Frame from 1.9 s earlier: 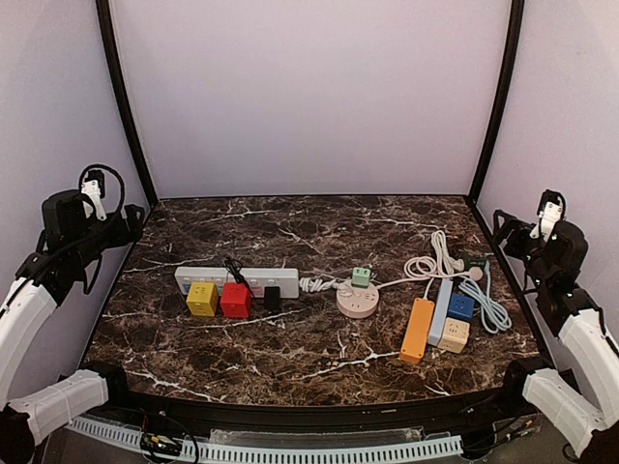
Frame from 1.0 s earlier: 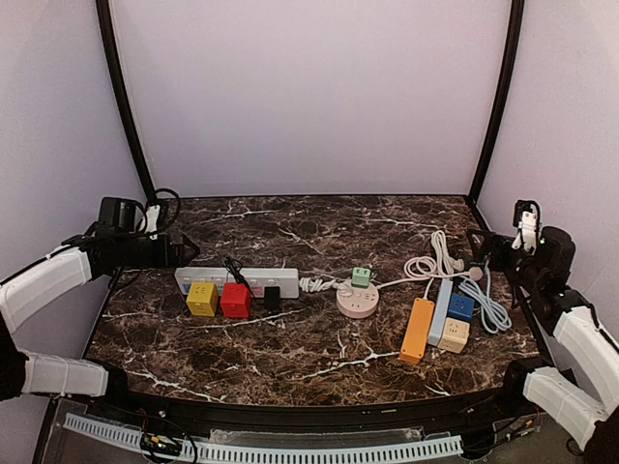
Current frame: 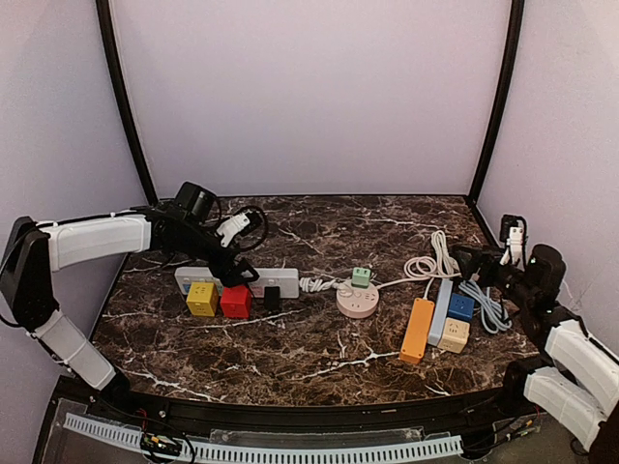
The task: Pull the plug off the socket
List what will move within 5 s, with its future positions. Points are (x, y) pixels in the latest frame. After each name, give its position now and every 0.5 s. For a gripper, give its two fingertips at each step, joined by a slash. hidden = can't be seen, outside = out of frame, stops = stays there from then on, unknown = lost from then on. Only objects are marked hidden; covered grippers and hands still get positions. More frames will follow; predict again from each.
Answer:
white power strip: (237, 281) (237, 281) (237, 281) (239, 284) (241, 283) (241, 283) (241, 283) (241, 283) (247, 288) (254, 293) (257, 291)
yellow cube plug: (202, 299) (202, 299) (202, 299) (215, 310) (224, 313) (223, 311) (223, 311) (224, 313) (234, 319) (247, 327) (251, 324)
red cube plug: (236, 301) (236, 301) (236, 301) (248, 301) (256, 297) (255, 297) (254, 297) (255, 297) (263, 300) (272, 303) (276, 300)
black power adapter: (272, 298) (272, 298) (272, 298) (281, 287) (284, 277) (283, 277) (283, 277) (284, 277) (289, 279) (294, 279) (297, 275)
round pink socket: (357, 299) (357, 299) (357, 299) (352, 287) (346, 276) (347, 276) stops
small green plug: (361, 277) (361, 277) (361, 277) (359, 266) (355, 257) stops
left gripper: (258, 276)/(246, 283) (267, 280)/(251, 287) (266, 279)/(251, 286) (269, 271)/(255, 281) (269, 264)/(255, 275) (270, 264)/(260, 275) (231, 270)/(221, 285) (223, 285)/(212, 296) (226, 300)/(214, 307) (240, 306)/(229, 311) (245, 302)/(235, 308)
right gripper: (452, 248)/(465, 276) (450, 253)/(458, 281) (450, 250)/(459, 280) (450, 249)/(459, 280) (450, 249)/(459, 280) (451, 249)/(462, 279) (453, 247)/(464, 277) (452, 249)/(464, 279) (451, 250)/(463, 280) (448, 251)/(460, 280) (433, 252)/(450, 277)

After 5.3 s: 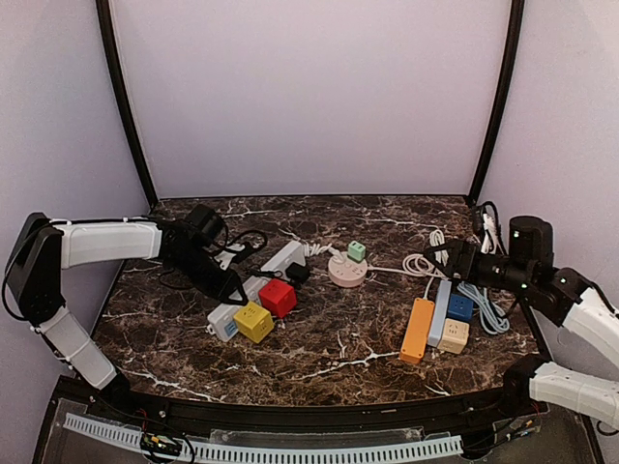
white power strip: (258, 290) (276, 286) (282, 283) (286, 280) (289, 279) (291, 279) (292, 276) (294, 276) (294, 273) (291, 270) (287, 270)
yellow cube plug: (253, 322) (277, 313) (284, 307) (287, 304) (290, 304) (291, 305) (290, 305) (291, 305) (290, 305) stops
red cube plug: (278, 298) (298, 288) (304, 282) (308, 278) (312, 277) (313, 278) (313, 275) (314, 275) (314, 273) (313, 271) (309, 270)
black power adapter: (298, 273) (315, 264) (321, 257) (325, 252) (329, 251) (331, 251) (333, 248) (335, 247) (336, 247) (334, 245) (329, 245)
round pink socket: (347, 270) (359, 264) (360, 262) hidden (367, 258) (368, 257) (369, 256) (369, 254) stops
small green plug: (356, 251) (369, 248) (373, 246) (378, 246) (381, 246) (382, 247) (384, 248) (386, 248) (386, 249) (385, 248) (381, 246)
left gripper: (248, 300)/(239, 305) (267, 291)/(261, 297) (274, 287)/(268, 293) (277, 283)/(273, 289) (281, 284)/(275, 290) (282, 286)/(276, 292) (282, 284)/(276, 291) (282, 284)/(277, 291) (282, 283)/(276, 290) (280, 281)/(274, 287) (276, 279)/(270, 285)
right gripper: (426, 252)/(444, 276) (363, 268)/(380, 288) (311, 283)/(324, 302) (290, 292)/(305, 312) (285, 295)/(302, 314) (286, 296)/(302, 312) (286, 295)/(301, 311) (288, 295)/(303, 312) (287, 294)/(302, 311) stops

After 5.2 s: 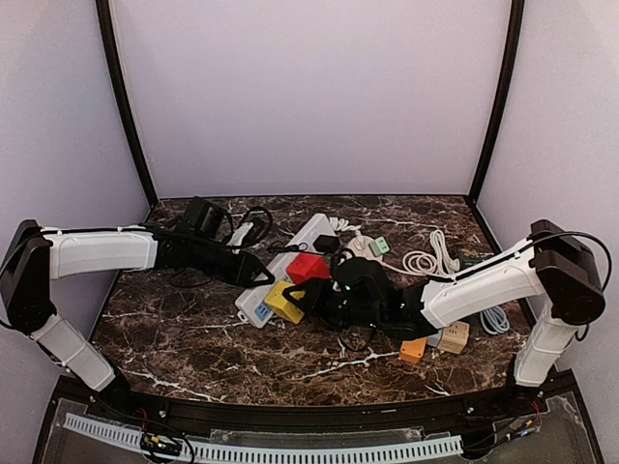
white power strip: (285, 271) (284, 271) (274, 275) (270, 280) stops
yellow cube plug: (285, 302) (284, 302) (300, 293) (314, 288) (316, 277) (313, 274) (313, 276) (310, 275) (250, 247) (178, 258) (161, 280)
red cube plug: (308, 270) (307, 270) (296, 279) (291, 288) stops
black power adapter: (327, 245) (325, 244) (315, 256) (310, 264) hidden hidden hidden hidden (310, 267) stops
round pink socket: (365, 251) (363, 251) (359, 259) (357, 263) stops
small green plug: (379, 246) (376, 245) (369, 245) (367, 246) hidden hidden hidden hidden (367, 246) stops
left gripper: (275, 278)/(269, 284) (273, 277)/(268, 284) (265, 279)/(258, 286) (265, 265)/(261, 274) (285, 272)/(278, 284) (308, 284)/(298, 300) (319, 280)/(310, 297) (316, 281)/(310, 294) (253, 250)/(254, 260) (183, 256)/(185, 268) (168, 275)/(168, 287)
right gripper: (283, 291)/(298, 308) (282, 291)/(297, 308) (296, 285)/(309, 304) (310, 281)/(322, 300) (312, 271)/(326, 290) (307, 267)/(322, 286) (307, 267)/(322, 287) (307, 263)/(324, 288) (340, 260)/(357, 286) (358, 262)/(373, 288) (359, 264)/(374, 290)

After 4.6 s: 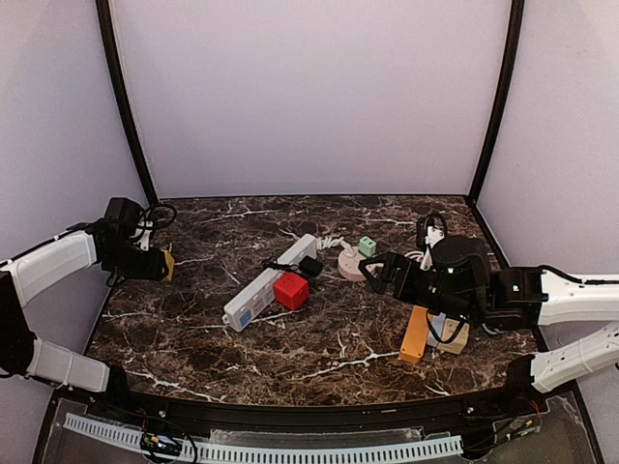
white power strip: (271, 282) (271, 282) (271, 282) (271, 282) (271, 282) (271, 282) (272, 281) (277, 289) (289, 293) (296, 289) (297, 289)
yellow cube plug: (160, 265) (162, 283) (165, 290) stops
red cube plug: (291, 291) (291, 291) (291, 291) (291, 291) (291, 291) (291, 291) (291, 292) (298, 298) (311, 295) (318, 291) (319, 292)
black power adapter: (310, 267) (310, 267) (310, 267) (310, 267) (310, 267) (310, 267) (313, 269) (320, 274) (332, 269) (343, 262) (343, 262)
round pink socket: (357, 264) (357, 264) (357, 264) (357, 264) (357, 264) (357, 264) (363, 266) (369, 269) (374, 268) stops
small green plug: (367, 246) (367, 246) (367, 246) (367, 246) (367, 246) (367, 246) (373, 250) (379, 253) (385, 254) hidden hidden
left gripper: (166, 261)/(167, 275) (169, 277)/(169, 289) (172, 277)/(172, 289) (190, 267)/(186, 282) (252, 290)/(243, 304) (269, 290)/(256, 300) (266, 288)/(253, 297) (269, 296)/(258, 303) (279, 298)/(270, 305) (287, 295)/(279, 302) (287, 295)/(280, 302)
right gripper: (360, 263)/(375, 289) (358, 264)/(374, 291) (357, 266)/(373, 293) (355, 268)/(372, 294) (346, 280)/(362, 303) (341, 286)/(356, 307) (340, 287)/(356, 308) (330, 285)/(346, 306) (319, 287)/(335, 305) (309, 287)/(327, 306) (307, 283)/(324, 303)

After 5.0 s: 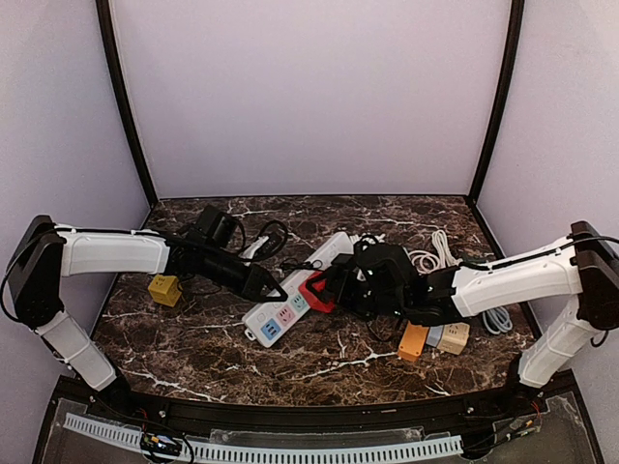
white power strip: (297, 289) (297, 289) (298, 288) (300, 286) (300, 286) (285, 292) (282, 294) (277, 290) (274, 287) stops
red cube plug: (319, 292) (319, 292) (320, 292) (322, 291) (323, 291) (321, 295) (328, 293) (336, 291) (336, 283) (335, 273) (337, 269)
black power adapter: (343, 262) (343, 262) (345, 262) (347, 261) (347, 261) (329, 272) (325, 275) (317, 269) (309, 263) stops
small green plug: hidden (400, 256) hidden hidden hidden hidden hidden hidden hidden (380, 255) (380, 255)
left gripper: (287, 295)/(280, 302) (287, 295)/(280, 302) (288, 294)/(280, 301) (289, 294)/(281, 301) (290, 294)/(282, 301) (276, 297)/(268, 303) (279, 298)/(269, 304) (285, 280)/(279, 290) (307, 278)/(308, 292) (332, 278)/(339, 296) (341, 275)/(349, 294)
right gripper: (307, 282)/(324, 303) (305, 283)/(323, 303) (306, 283)/(324, 302) (308, 282)/(326, 300) (309, 282)/(327, 300) (308, 287)/(325, 305) (314, 285)/(331, 303) (322, 283)/(339, 303) (322, 276)/(340, 296) (321, 266)/(340, 287) (327, 262)/(345, 284)

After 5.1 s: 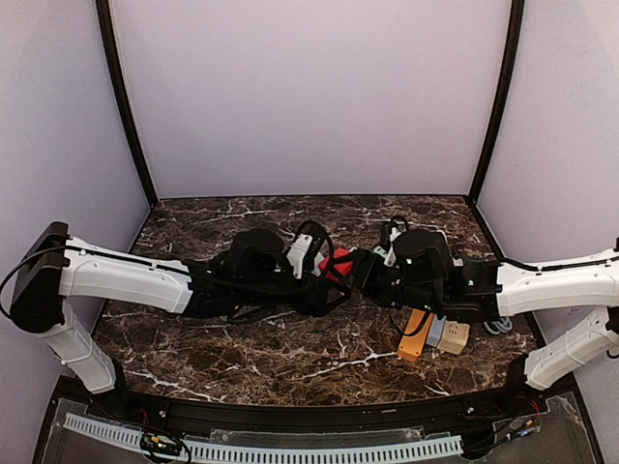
red cube plug: (338, 269) (339, 271) (333, 271) (288, 259) (188, 239) (177, 253) (170, 257) (168, 261) (171, 261) (187, 260) (187, 260)
left gripper: (341, 275)/(350, 294) (344, 276)/(353, 297) (337, 276)/(346, 295) (289, 266)/(296, 278) (190, 240)/(195, 252) (180, 252)/(183, 264) (174, 257)/(176, 270) (173, 260)/(174, 274) (174, 259)/(174, 274) (180, 251)/(180, 272) (201, 237)/(202, 246)
right gripper: (328, 262)/(345, 283) (330, 264)/(347, 285) (339, 264)/(358, 290) (355, 257)/(378, 284) (363, 261)/(384, 286) (356, 267)/(376, 291) (351, 269)/(370, 292) (351, 269)/(370, 292) (349, 272)/(367, 292) (347, 271)/(366, 293) (339, 261)/(362, 286)

